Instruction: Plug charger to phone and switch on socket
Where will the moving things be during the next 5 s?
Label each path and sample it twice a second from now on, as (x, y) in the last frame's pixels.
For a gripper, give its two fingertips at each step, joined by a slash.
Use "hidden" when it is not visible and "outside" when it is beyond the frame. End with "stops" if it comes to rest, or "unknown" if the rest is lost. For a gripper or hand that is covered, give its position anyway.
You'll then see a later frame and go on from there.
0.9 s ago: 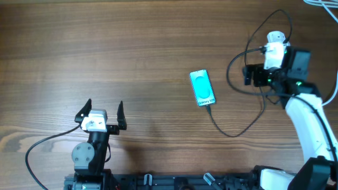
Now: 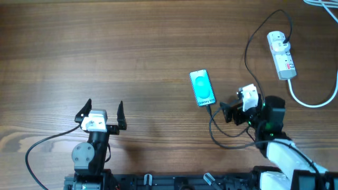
robot's right gripper: (221, 104)/(242, 94) (221, 111)/(243, 100) (222, 113)/(245, 102) (226, 106)/(254, 94) (235, 100)/(264, 94) stops

